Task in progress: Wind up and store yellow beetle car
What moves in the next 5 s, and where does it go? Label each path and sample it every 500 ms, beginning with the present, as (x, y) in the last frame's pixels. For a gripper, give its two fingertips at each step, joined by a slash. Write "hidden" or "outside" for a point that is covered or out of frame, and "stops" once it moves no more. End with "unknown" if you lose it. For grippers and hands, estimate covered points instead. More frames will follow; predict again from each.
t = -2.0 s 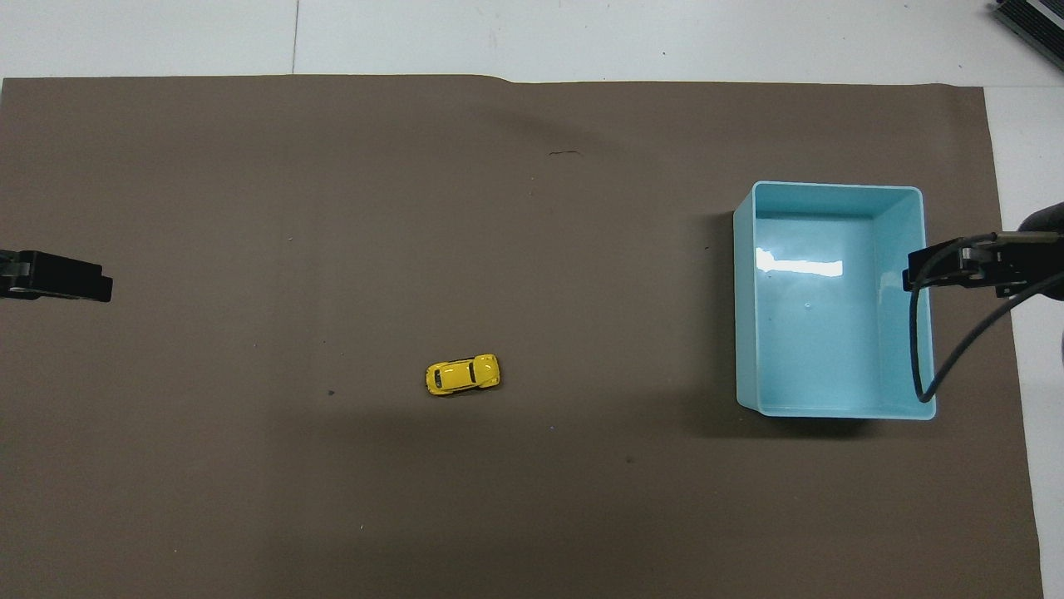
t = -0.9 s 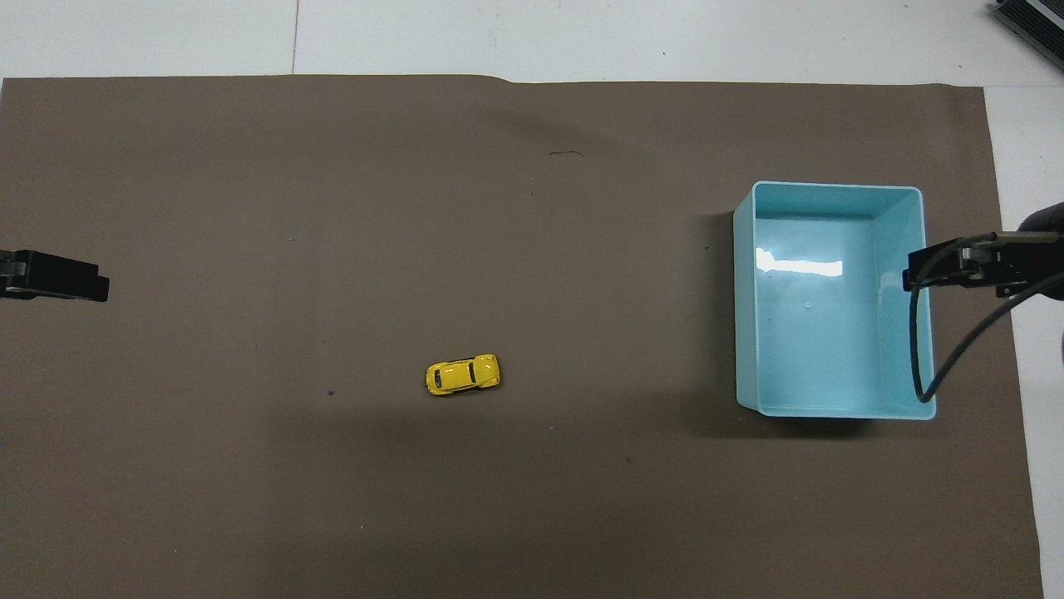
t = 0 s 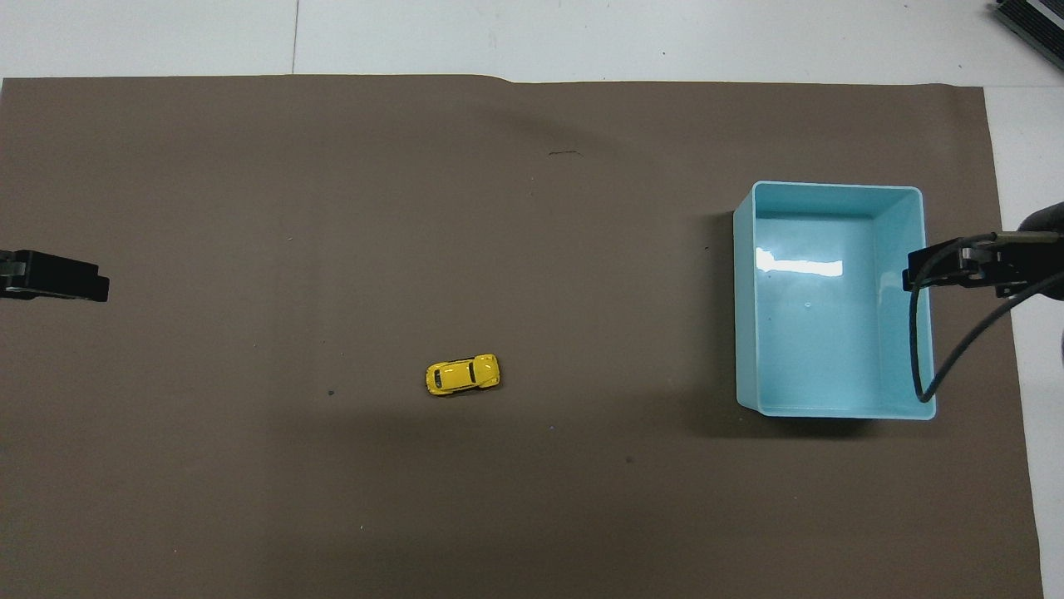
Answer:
robot's left gripper: (96, 288)/outside (100, 292)/outside (120, 302)/(24, 309) (158, 303)/(70, 327) (172, 306)/(89, 335) (178, 302)/(103, 347) (212, 289)/(162, 354) (247, 261)/(238, 335) (342, 275)/(357, 341) (430, 303)/(453, 361) (454, 333)/(477, 388)

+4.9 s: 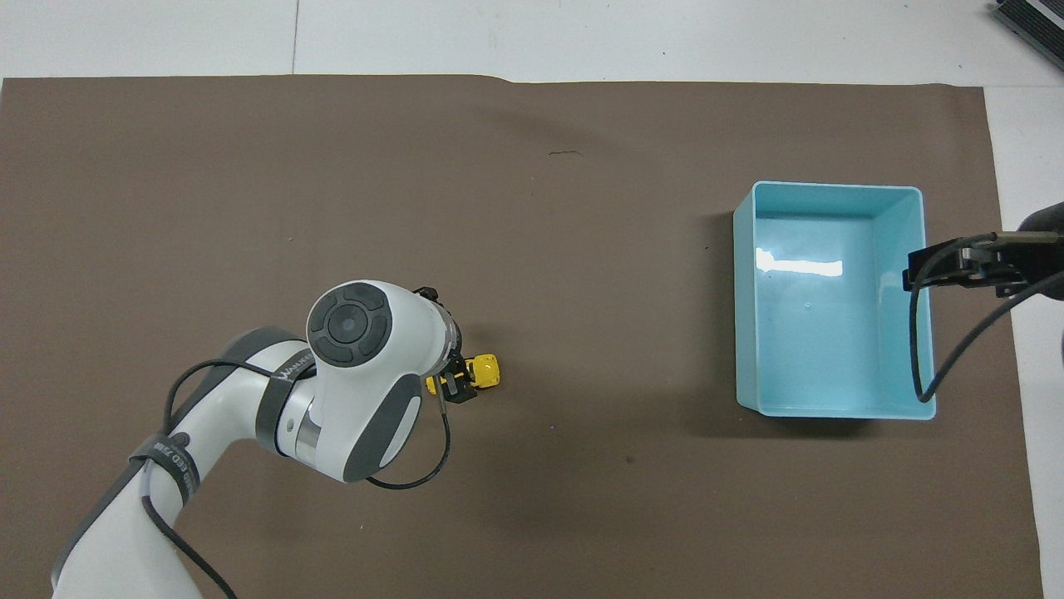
yellow beetle toy car: (462, 374) (462, 374) (462, 374) (462, 374) (461, 367) (450, 369) (426, 375) (375, 379) (362, 379) (392, 362) (579, 286)
robot's left gripper: (451, 328)/(475, 383) (453, 337)/(476, 390) (452, 339)/(475, 392) (449, 337)/(471, 389) (456, 353)/(467, 379) (448, 354)/(458, 380) (402, 361)/(411, 387) (357, 362)/(366, 388) (348, 358)/(359, 388) (328, 310)/(350, 365) (328, 305)/(349, 360)

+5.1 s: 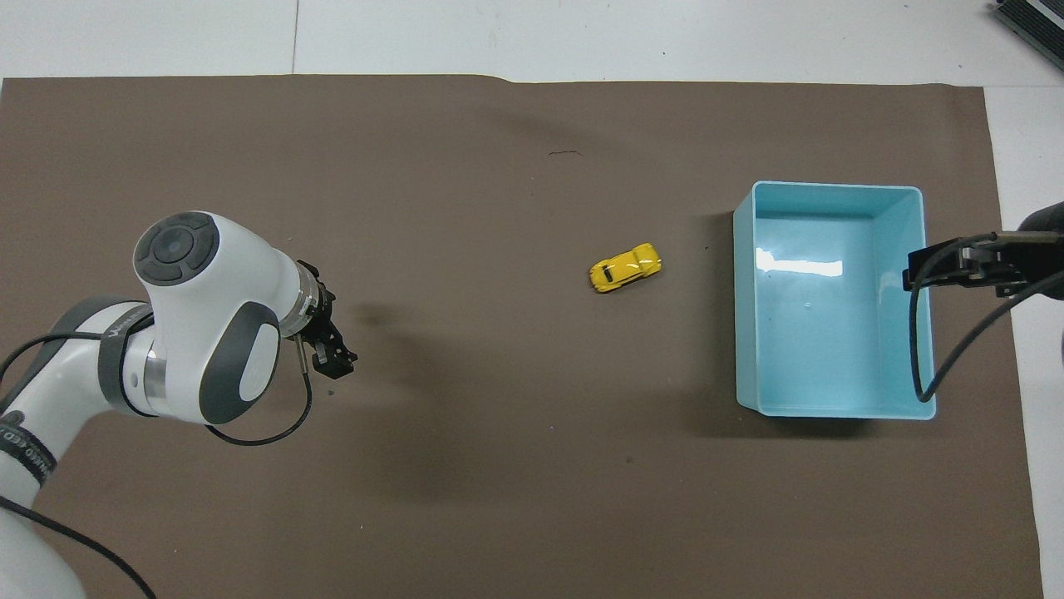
yellow beetle toy car: (625, 268) (692, 240) stops
robot's left gripper: (327, 301)/(348, 356) (317, 277)/(334, 336) (310, 249)/(317, 312) (292, 233)/(295, 299) (280, 212)/(268, 280) (238, 193)/(202, 258) (223, 216)/(156, 253) (198, 256)/(116, 263) (155, 282)/(60, 286) (148, 292)/(51, 294) (144, 294)/(46, 292)
robot's right gripper: (998, 288)/(910, 281) (998, 288)/(910, 281) (1018, 291)/(930, 281) (995, 290)/(908, 283) (937, 280)/(858, 262) (882, 275)/(815, 239) (829, 264)/(782, 212) (782, 259)/(760, 200) (725, 261)/(716, 204) (713, 266)/(701, 213) (703, 253)/(696, 227)

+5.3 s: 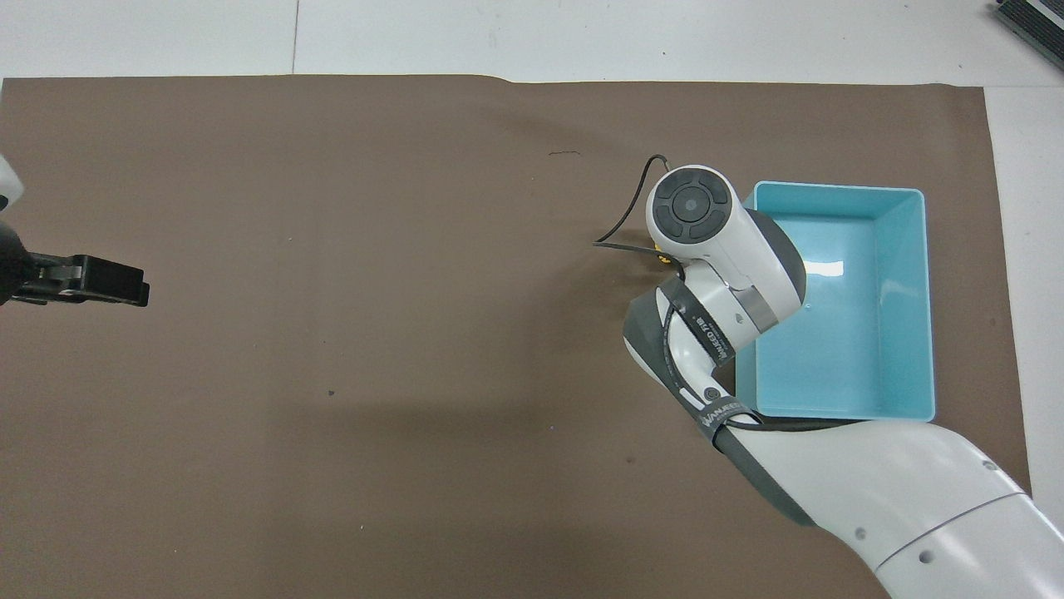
yellow beetle toy car: (688, 240) (696, 241) (746, 238) (774, 246) (809, 273) (834, 299) (828, 315) (821, 329) (817, 333) stops
robot's right gripper: (698, 253)/(691, 227) (705, 254)/(696, 225) (755, 249)/(736, 223) (796, 260)/(767, 242) (838, 272)/(806, 261) (857, 308)/(826, 302) (838, 327)/(809, 320) (841, 336)/(813, 330) (838, 338)/(805, 332) (871, 329)/(810, 320) (913, 304)/(844, 302)

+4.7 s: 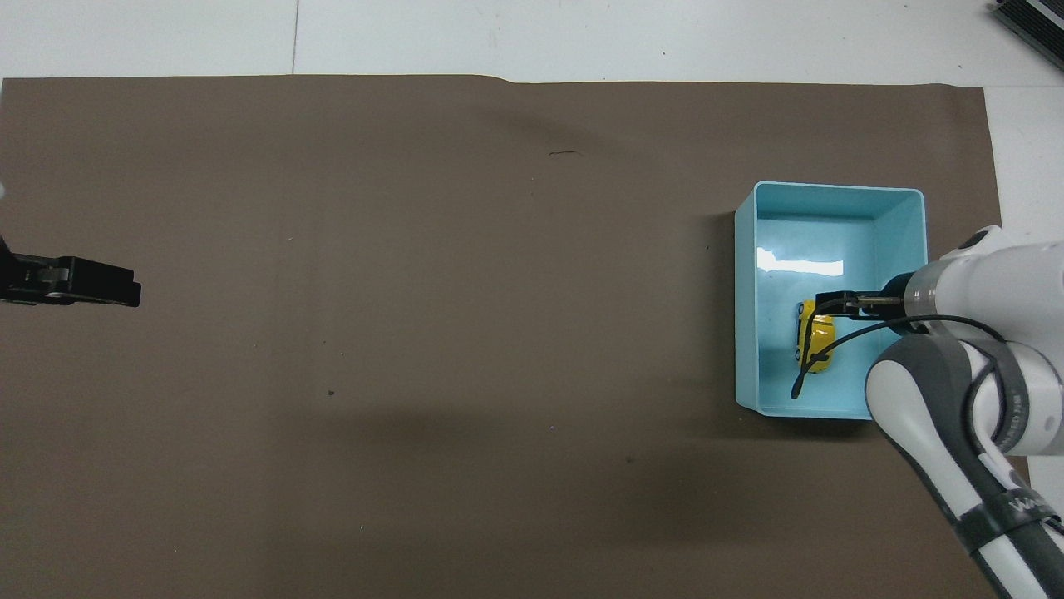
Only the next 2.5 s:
robot's right gripper: (884, 318)/(820, 312) (931, 301)/(859, 298) (953, 301)/(872, 298) (993, 307)/(904, 304) (1001, 298)/(911, 295) (1000, 297)/(911, 294)

